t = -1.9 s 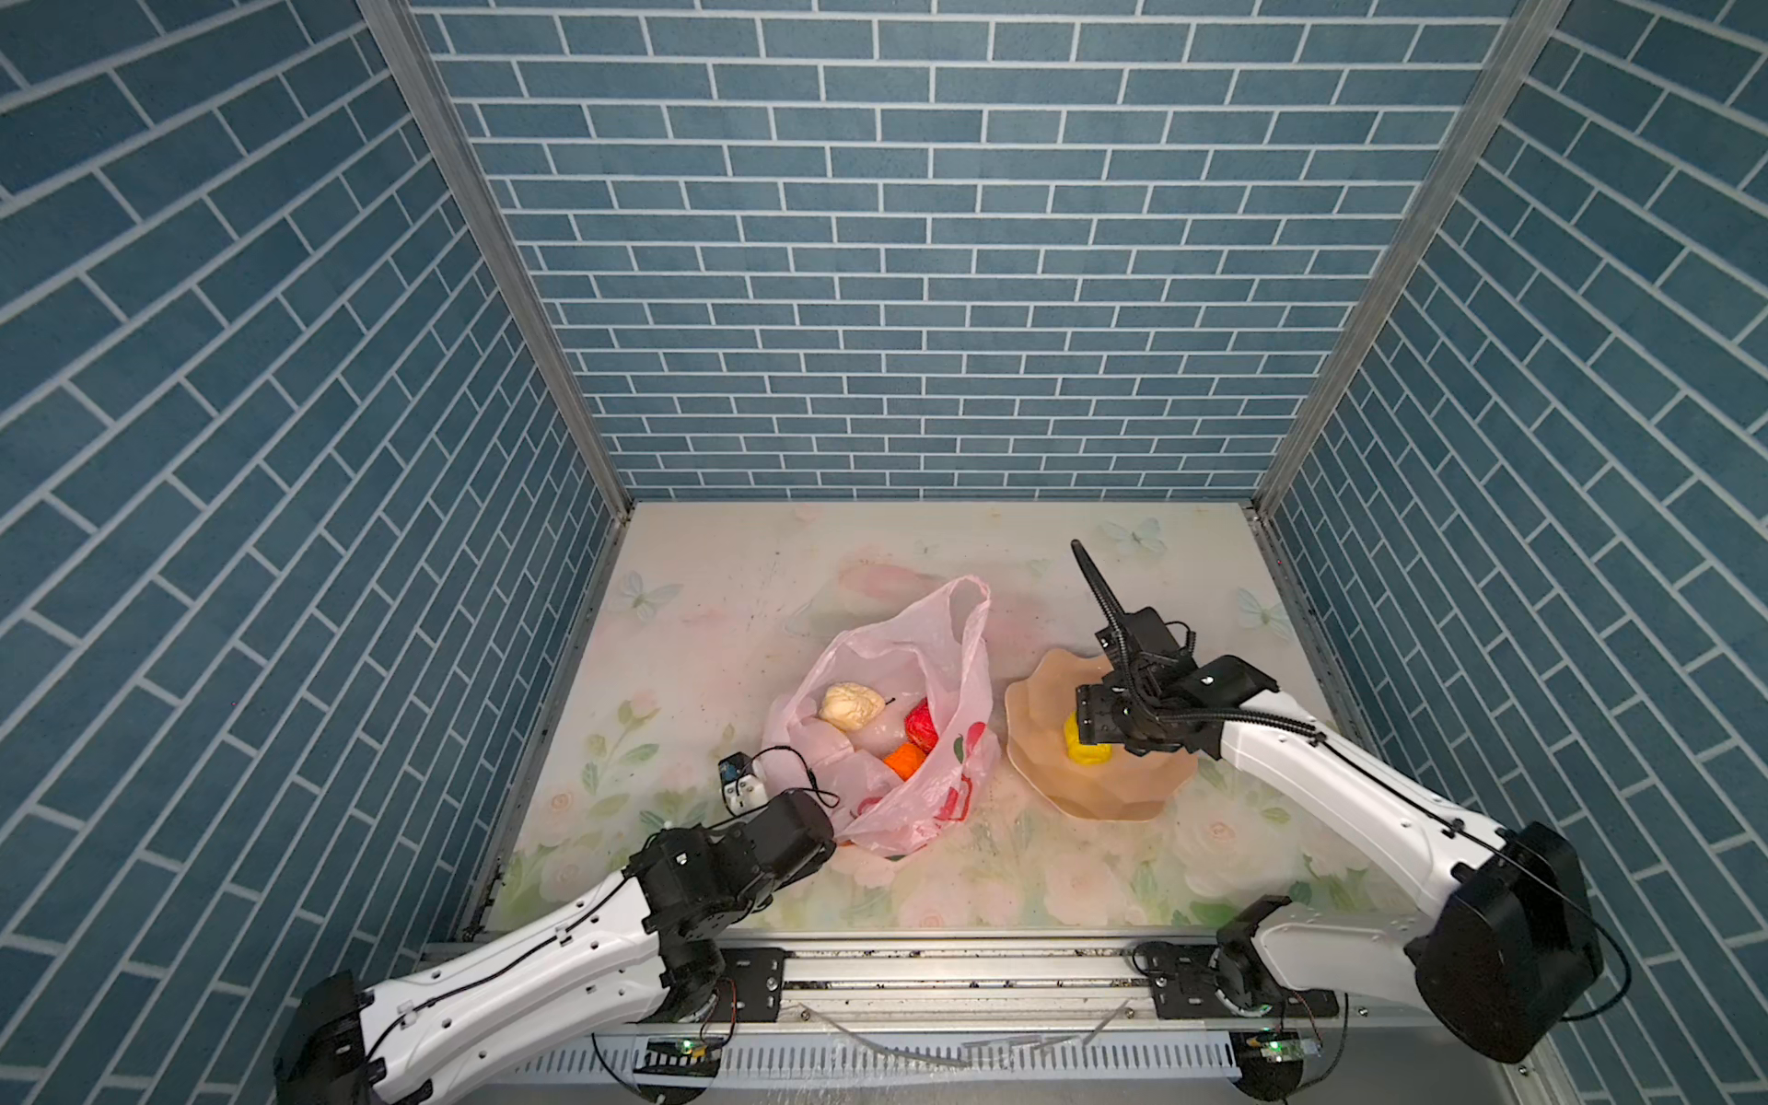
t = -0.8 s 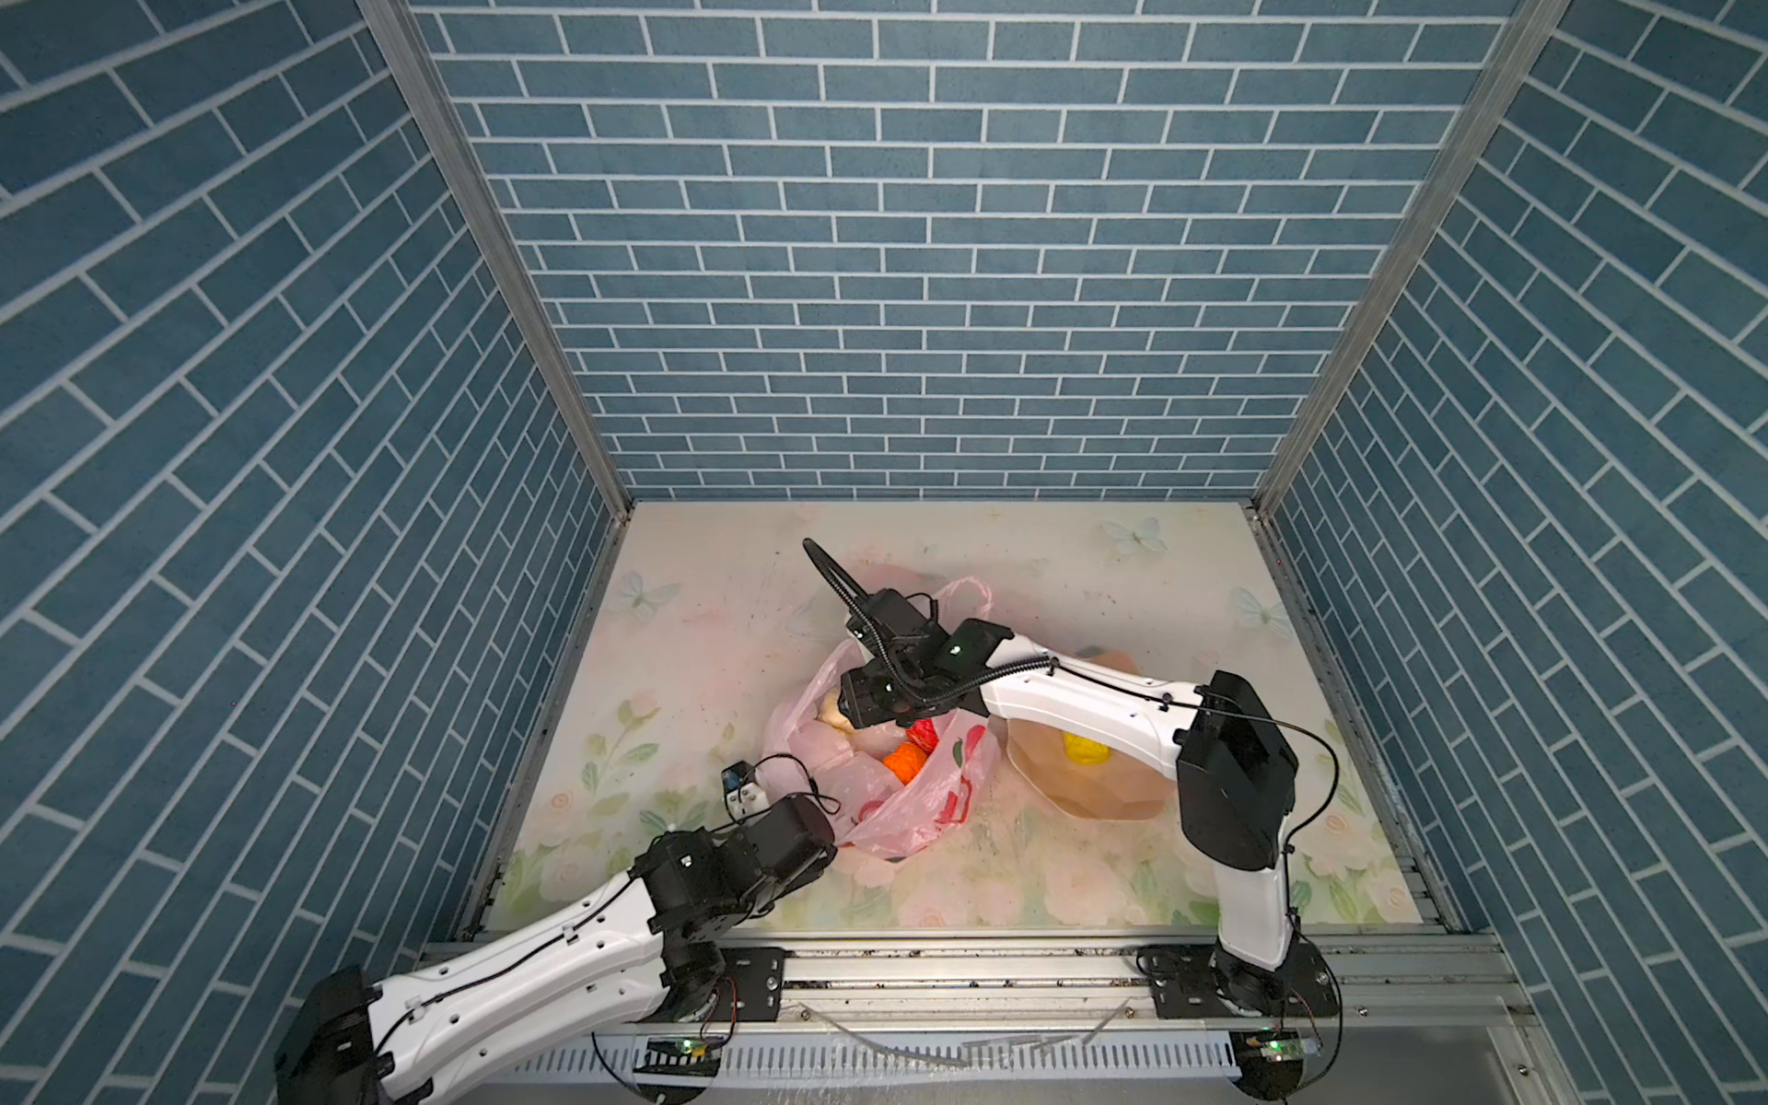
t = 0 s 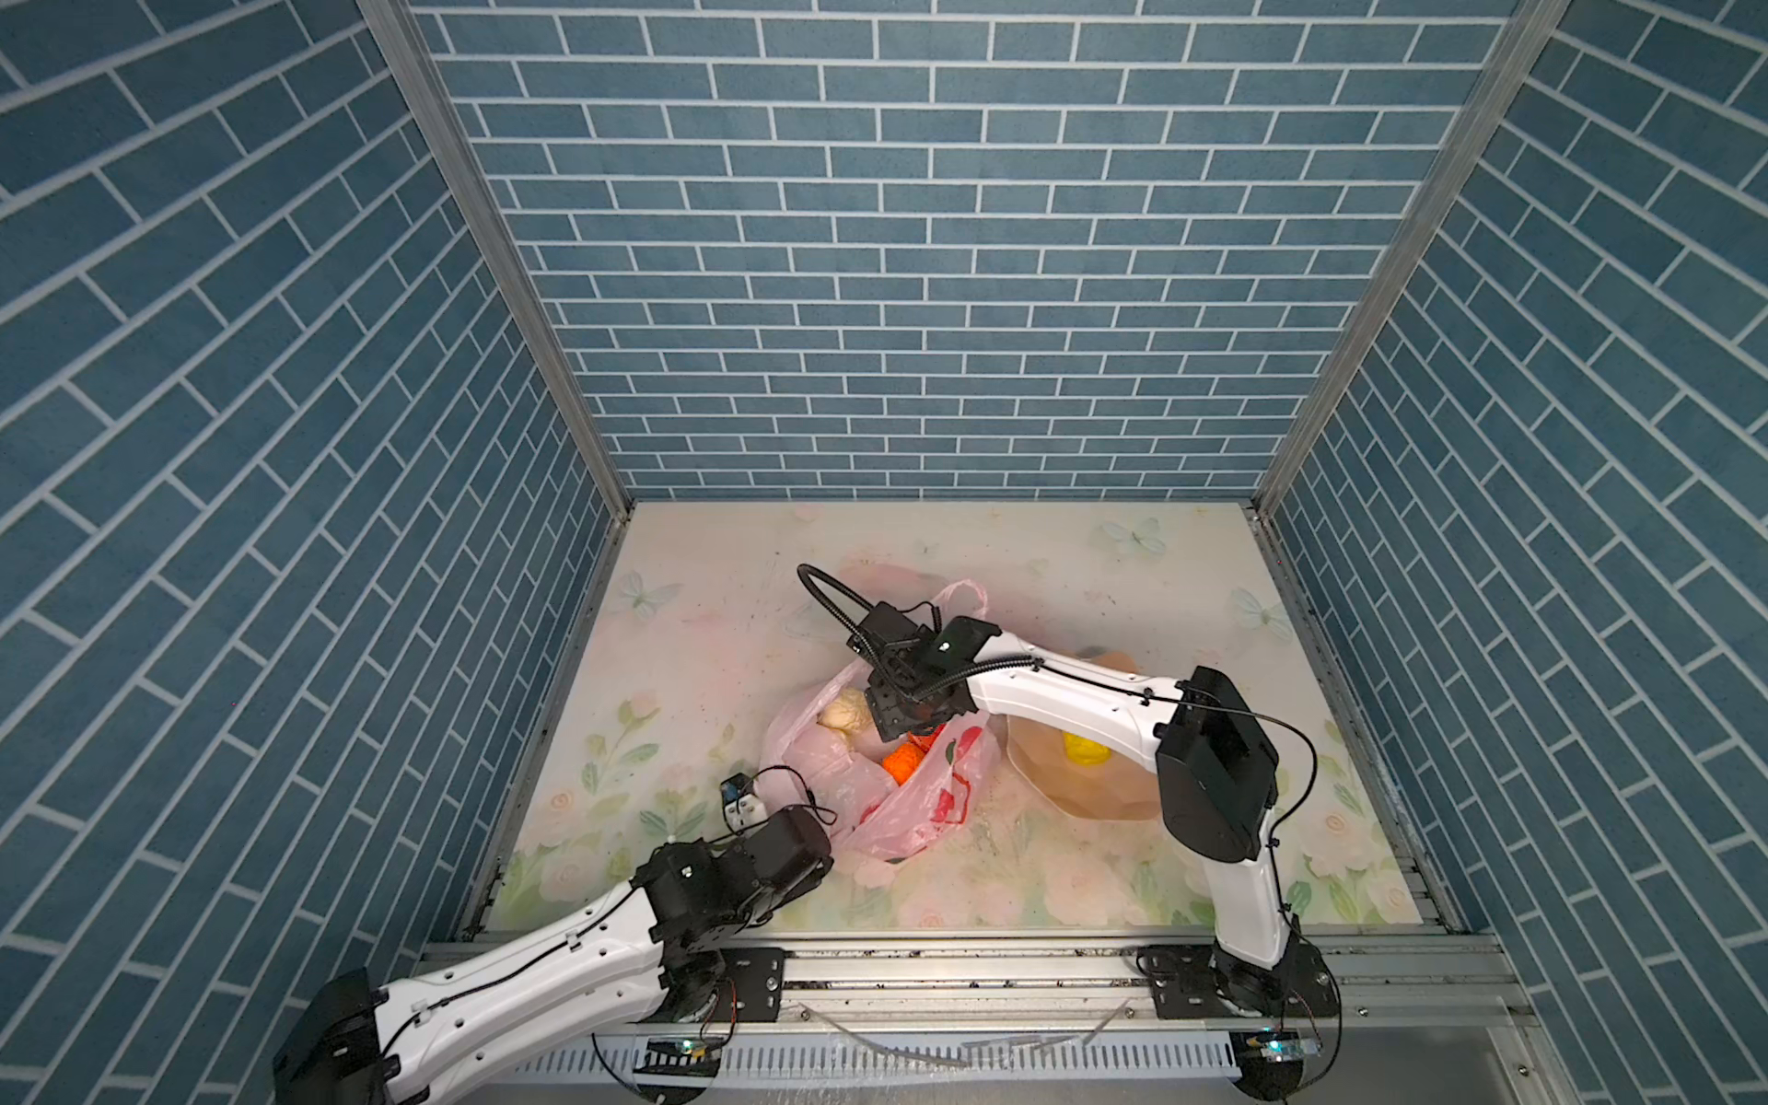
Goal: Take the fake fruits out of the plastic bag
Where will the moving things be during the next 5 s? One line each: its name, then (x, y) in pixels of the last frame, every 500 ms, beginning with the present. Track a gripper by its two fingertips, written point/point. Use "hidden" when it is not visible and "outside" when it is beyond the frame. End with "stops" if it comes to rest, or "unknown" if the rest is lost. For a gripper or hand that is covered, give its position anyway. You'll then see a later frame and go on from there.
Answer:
red fake fruit: (925, 727) (925, 727) (925, 736) (922, 730) (919, 722) (921, 706) (992, 686) (1078, 674) (1097, 688) (1116, 703) (1119, 713)
robot's right gripper: (884, 717)/(929, 699) (894, 718)/(942, 699) (899, 728)/(944, 711) (903, 730)/(936, 719) (901, 714)/(935, 702) (893, 699)/(926, 686) (1006, 623)/(1042, 618) (1060, 659)/(1095, 659) (1081, 673)/(1117, 674) (1098, 684)/(1133, 686) (1093, 697)/(1132, 700)

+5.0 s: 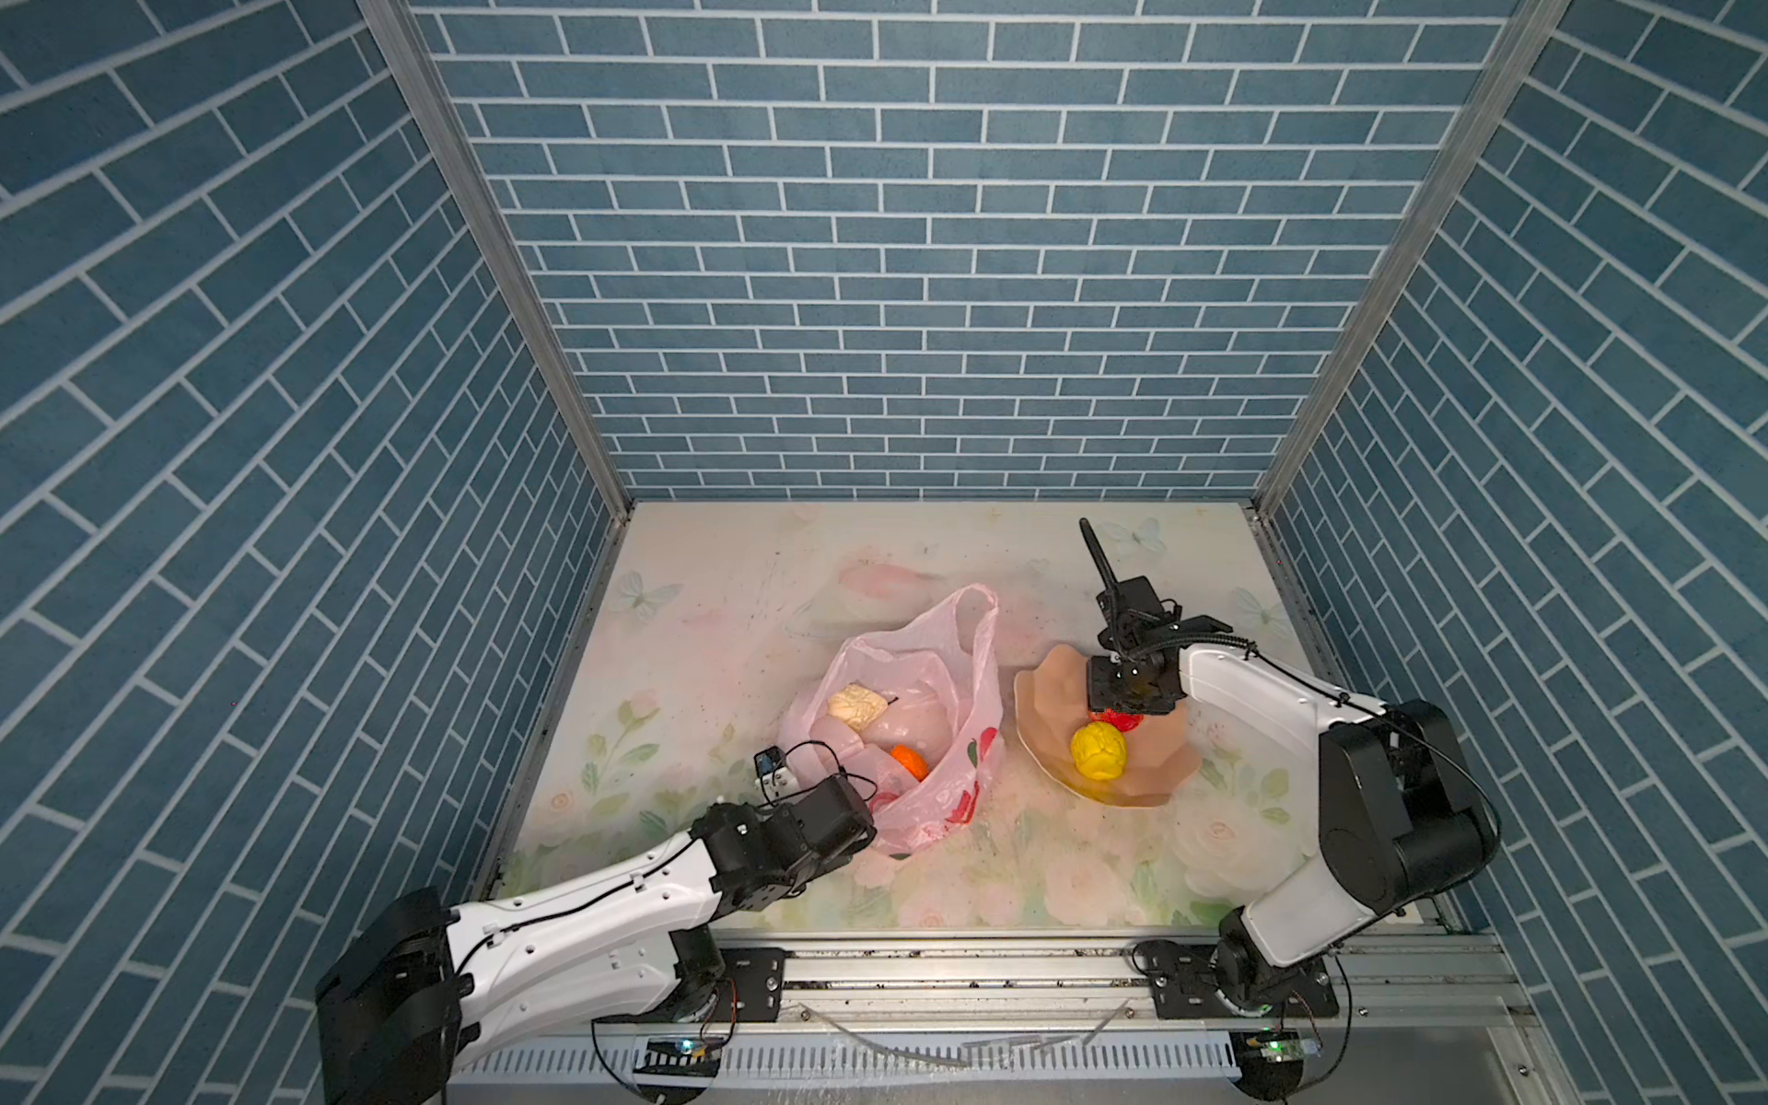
robot's right gripper: (1093, 697)/(1132, 700) (1091, 688)/(1144, 692) (1074, 663)/(1121, 663) (910, 675)/(946, 665) (887, 728)/(924, 714) (888, 754)/(925, 739) (883, 774)/(921, 758) (890, 772)/(921, 759) (886, 736)/(918, 724) stops

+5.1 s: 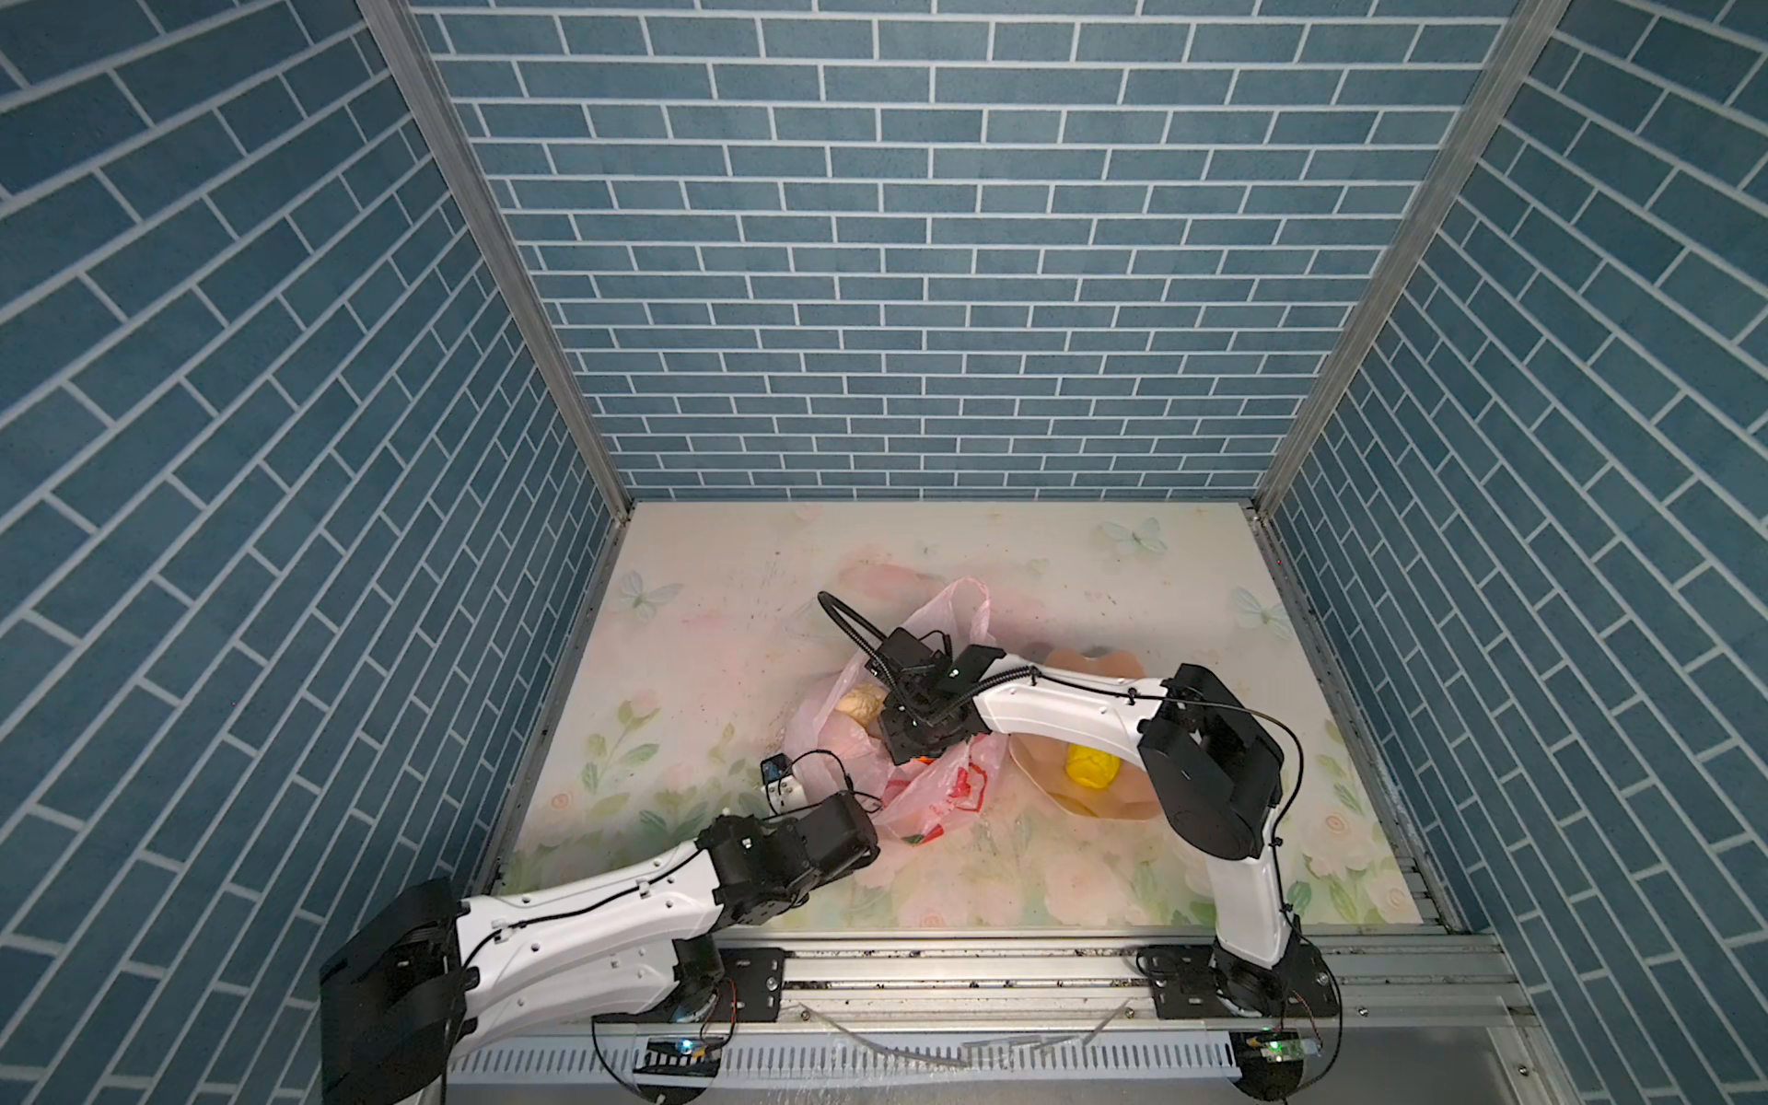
fake orange: (925, 754) (923, 757) (921, 757) (927, 741) (958, 695) (1091, 672) (1068, 696) (1064, 714) stops
robot's right gripper: (890, 746)/(923, 733) (889, 749)/(929, 734) (899, 743)/(930, 733) (891, 715)/(918, 706) (927, 662)/(956, 652) (1078, 651)/(1109, 649) (1049, 672)/(1078, 670) (1045, 696)/(1073, 694) (1039, 701)/(1074, 698) (1040, 703)/(1079, 700) (1009, 668)/(1040, 661)

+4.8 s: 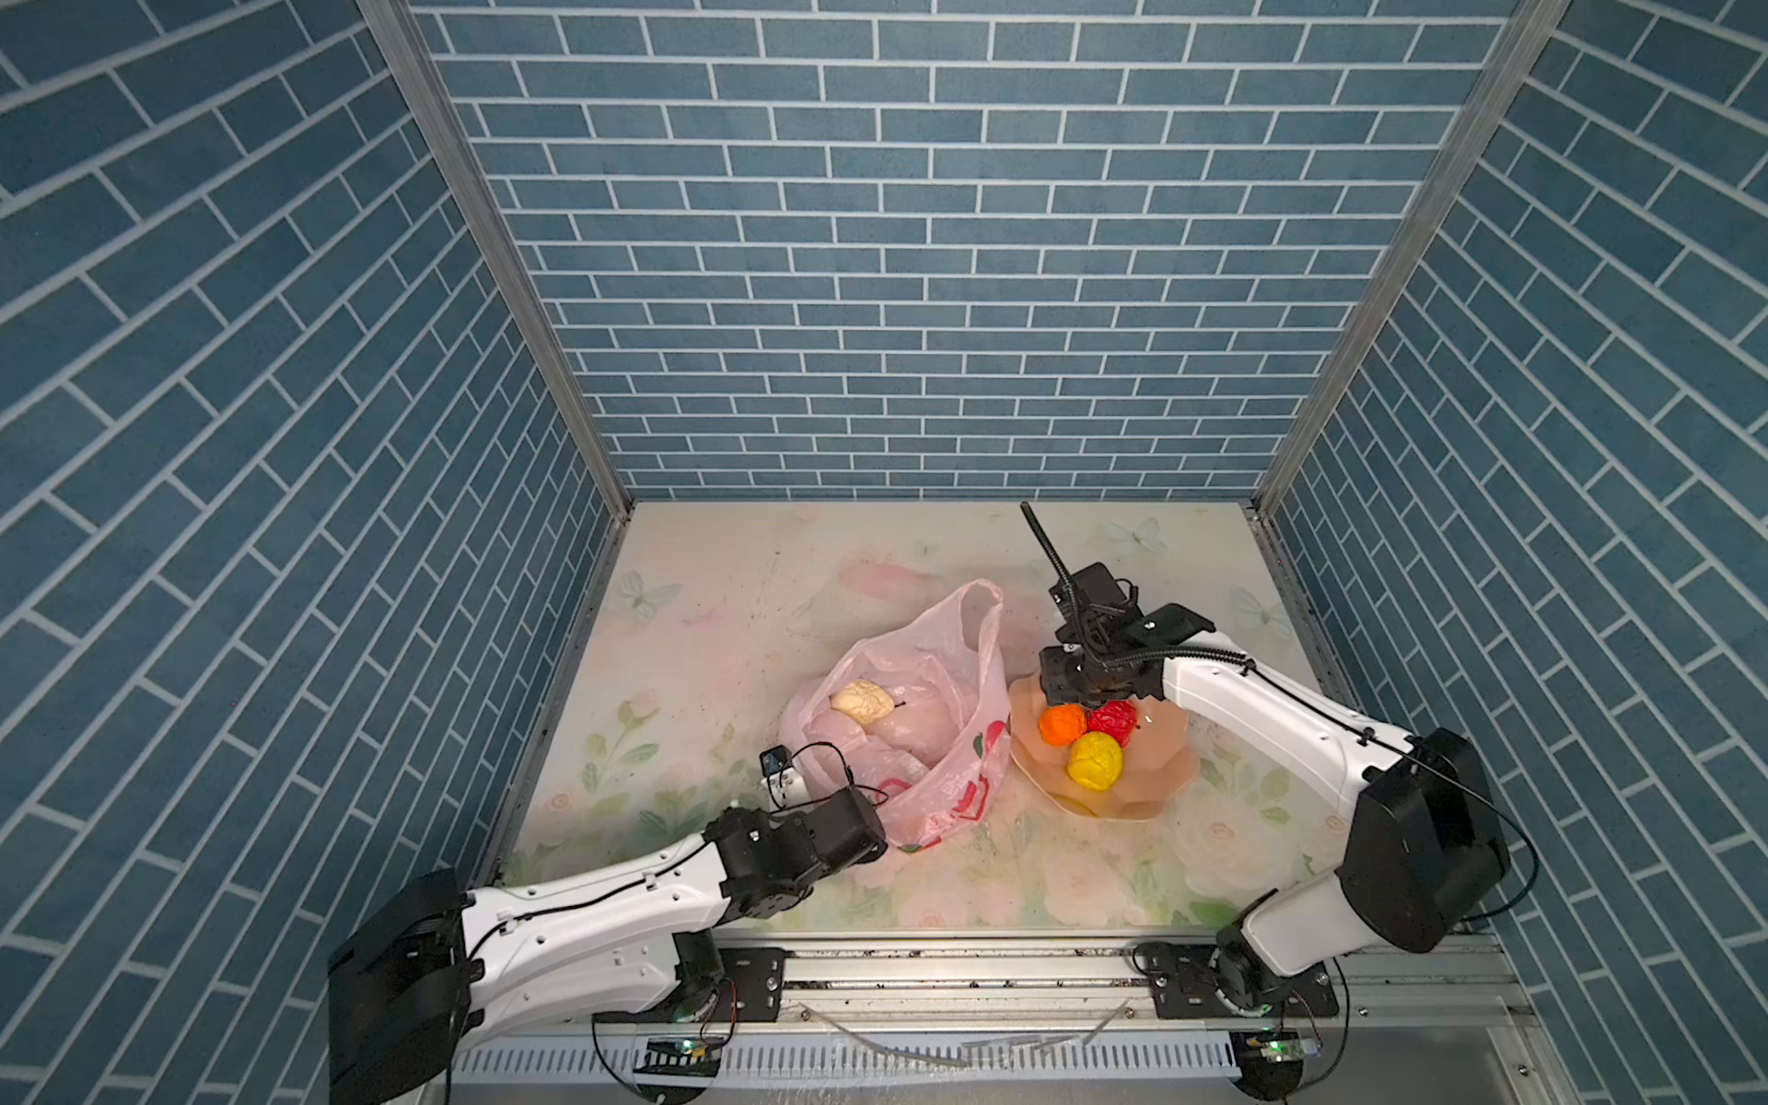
beige fake pear: (865, 704) (865, 704) (861, 704) hidden hidden hidden (853, 706) (858, 703) (855, 692) (847, 673) (867, 689)
robot's left gripper: (821, 834)/(828, 831) (813, 827)/(821, 824) (803, 835)/(811, 831) (795, 847)/(803, 844) (786, 853)/(794, 849) (778, 858)/(786, 853) (777, 860)/(785, 855) (782, 857)/(790, 852) (782, 848)/(791, 843) (791, 822)/(800, 818) (787, 813)/(796, 809)
robot's right gripper: (1042, 685)/(1075, 682) (958, 688)/(988, 677) (868, 722)/(900, 707) (839, 722)/(885, 702) (838, 718)/(885, 699) (845, 700)/(891, 684) (834, 706)/(879, 689) (837, 709)/(874, 695) (840, 707)/(871, 694) (834, 683)/(866, 671) (857, 706)/(890, 691)

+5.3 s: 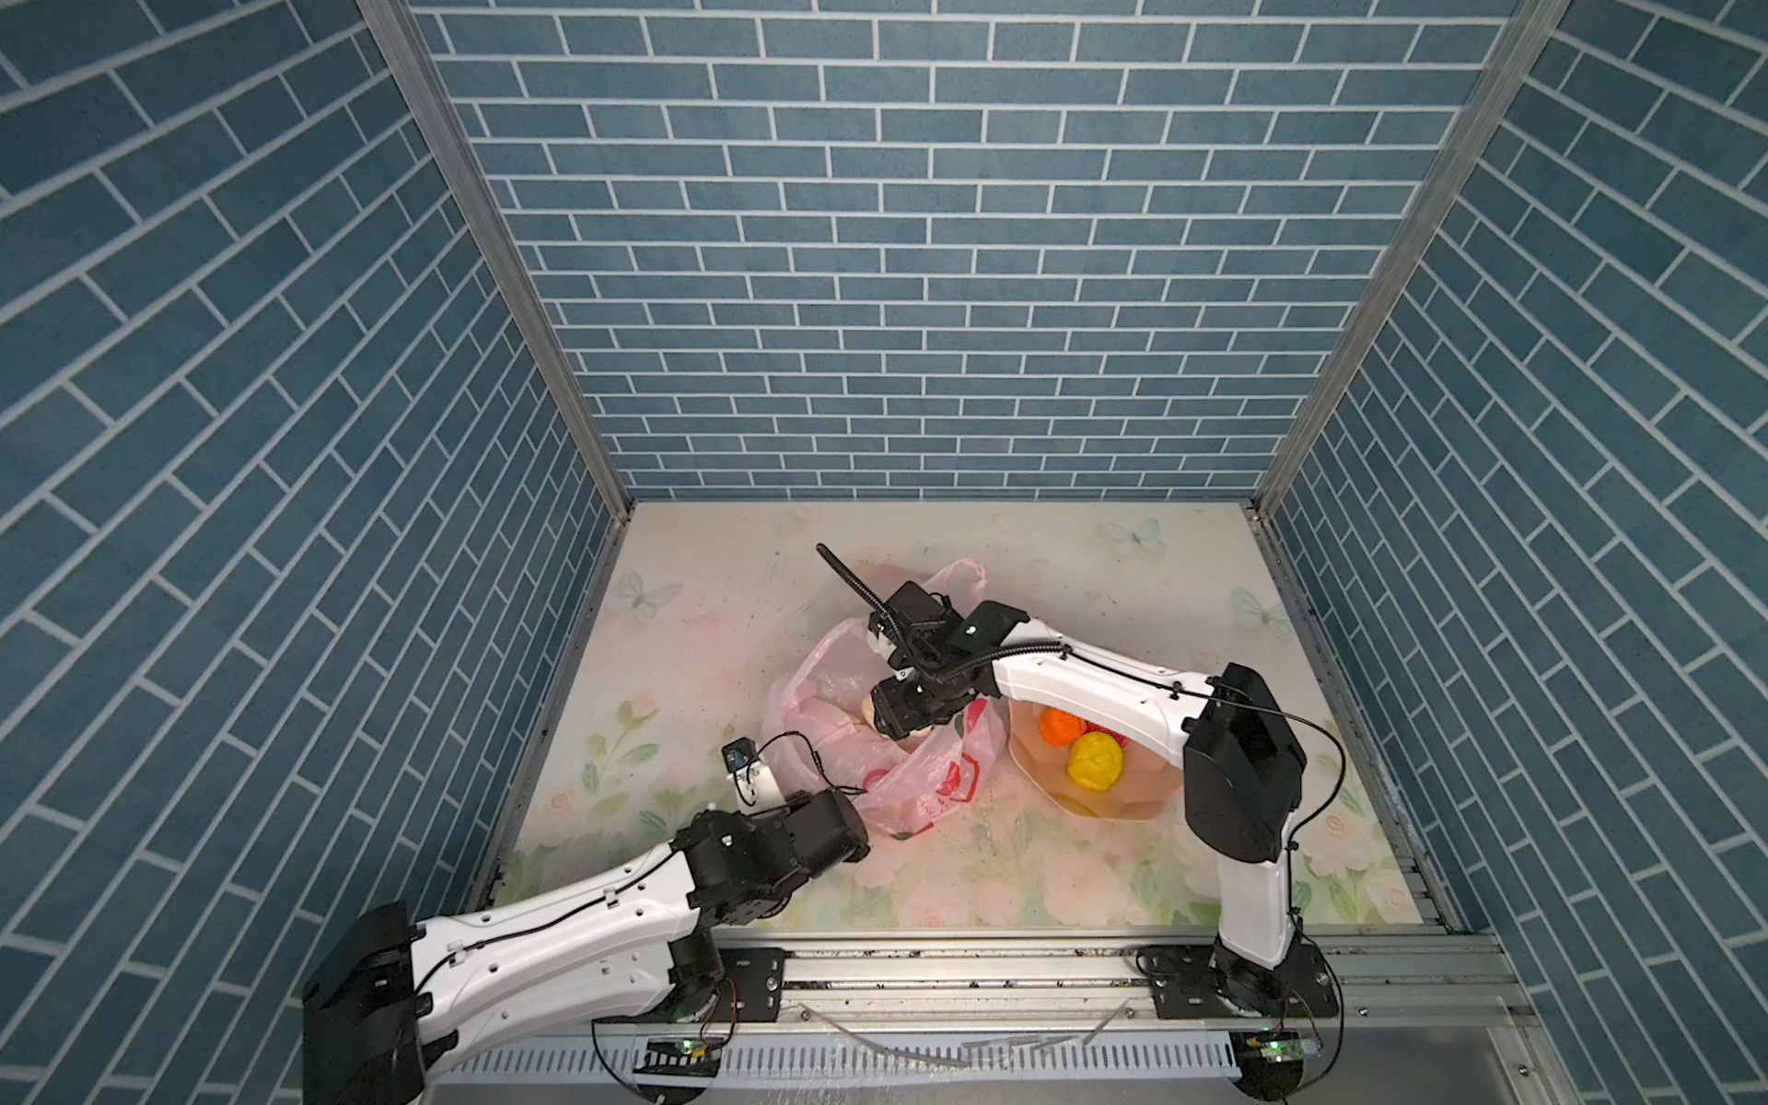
beige fake pear: (884, 704) (925, 652) (1047, 652) hidden hidden hidden (1144, 762) stops
robot's left gripper: (787, 812)/(796, 808) (792, 810)/(801, 805) (793, 808)/(803, 804) (794, 807)/(803, 803) (796, 808)/(805, 804) (796, 809)/(805, 805) (796, 810)/(804, 805) (792, 813)/(801, 808) (768, 834)/(776, 829) stops
robot's right gripper: (880, 725)/(912, 710) (919, 671)/(954, 657) (1058, 684)/(1098, 680) (1114, 753)/(1155, 756) (1135, 772)/(1176, 779) (1130, 767)/(1170, 775) (1124, 761)/(1164, 769) (1120, 752)/(1175, 761) (1050, 680)/(1093, 678) (867, 699)/(895, 689) (859, 729)/(885, 719)

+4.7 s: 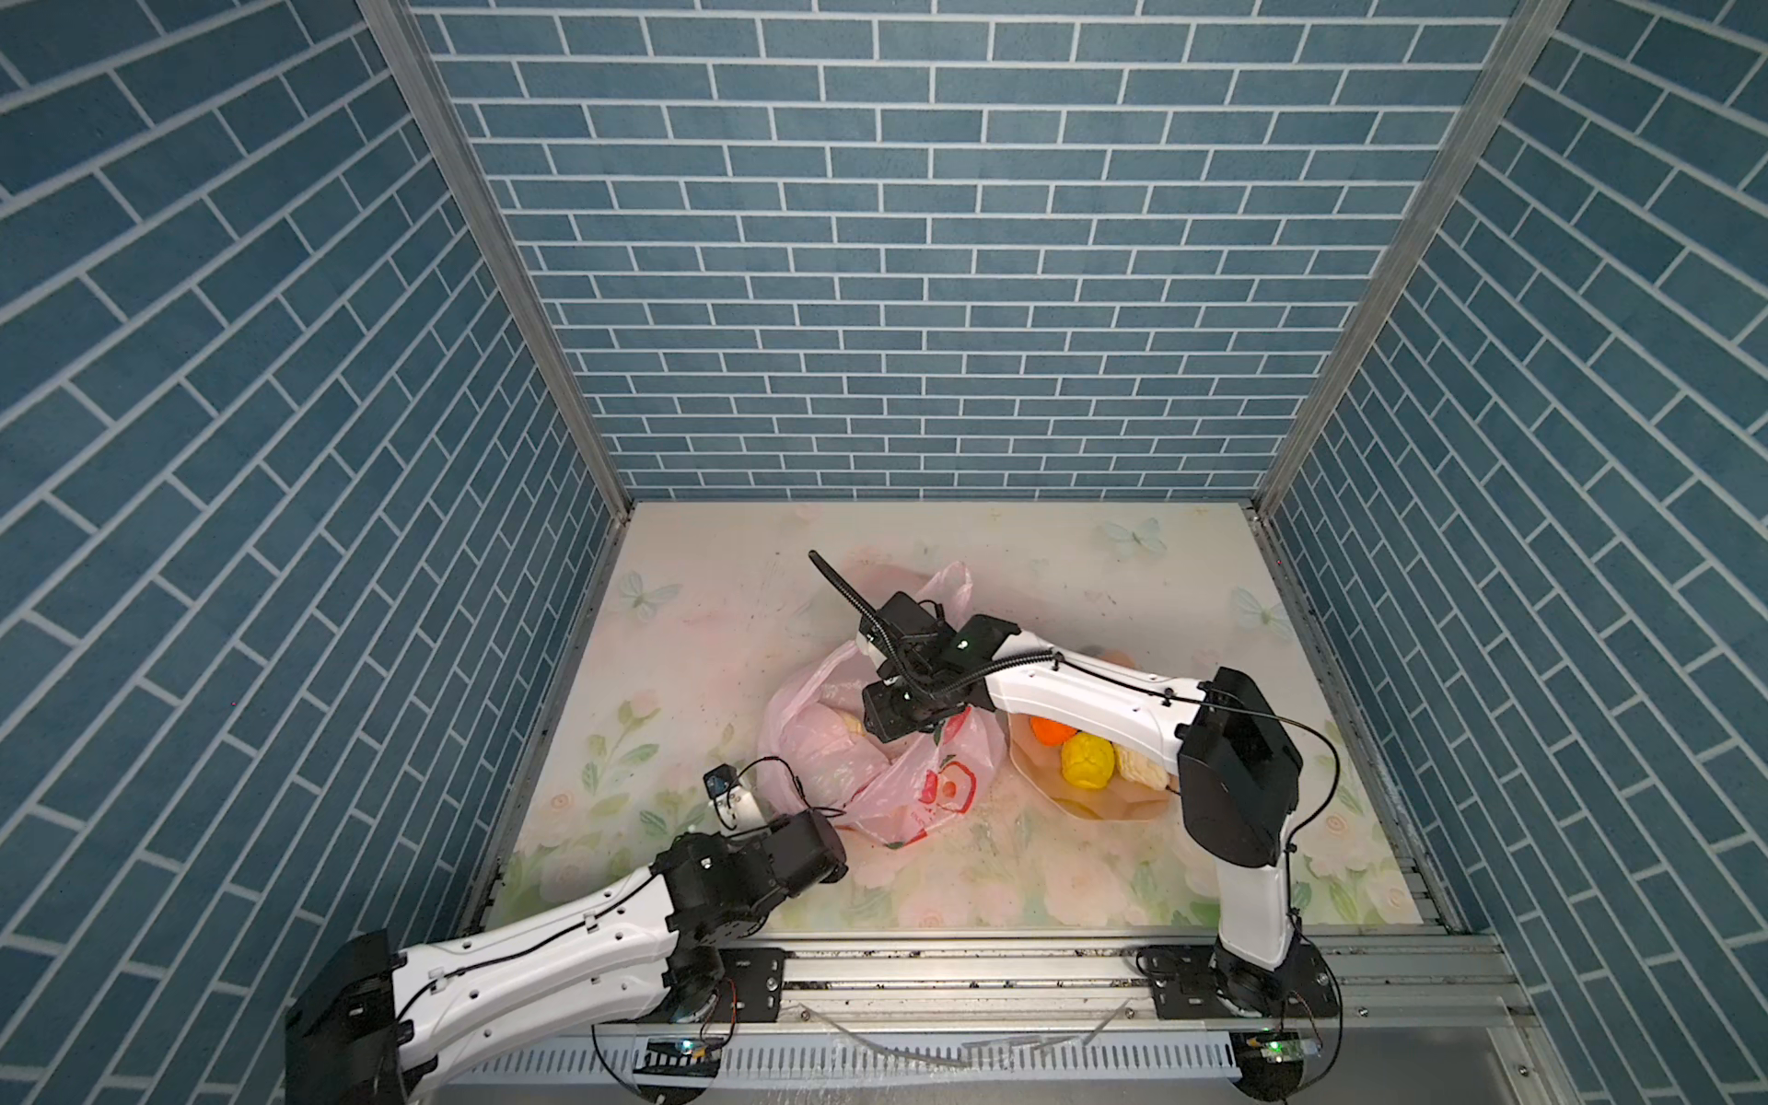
pale yellow elongated fake fruit: (848, 729) (845, 735) (843, 740) (843, 740) (843, 744) (844, 748) (845, 751) (843, 732) (854, 718) (895, 699) (920, 688)
robot's left gripper: (775, 841)/(783, 836) (760, 852)/(768, 847) (753, 861)/(761, 856) (755, 861)/(763, 855) (758, 861)/(767, 856) (760, 861)/(769, 855) (760, 861)/(768, 856) (764, 846)/(772, 841) (774, 811)/(783, 806) (777, 775)/(787, 770) (769, 751)/(780, 747)
robot's right gripper: (866, 726)/(891, 715) (854, 726)/(881, 715) (836, 726)/(869, 713) (827, 731)/(863, 717) (817, 738)/(856, 721) (799, 756)/(838, 739) (804, 752)/(837, 737) (821, 721)/(854, 708) (832, 710)/(866, 697) (854, 694)/(888, 680) (943, 659)/(980, 647)

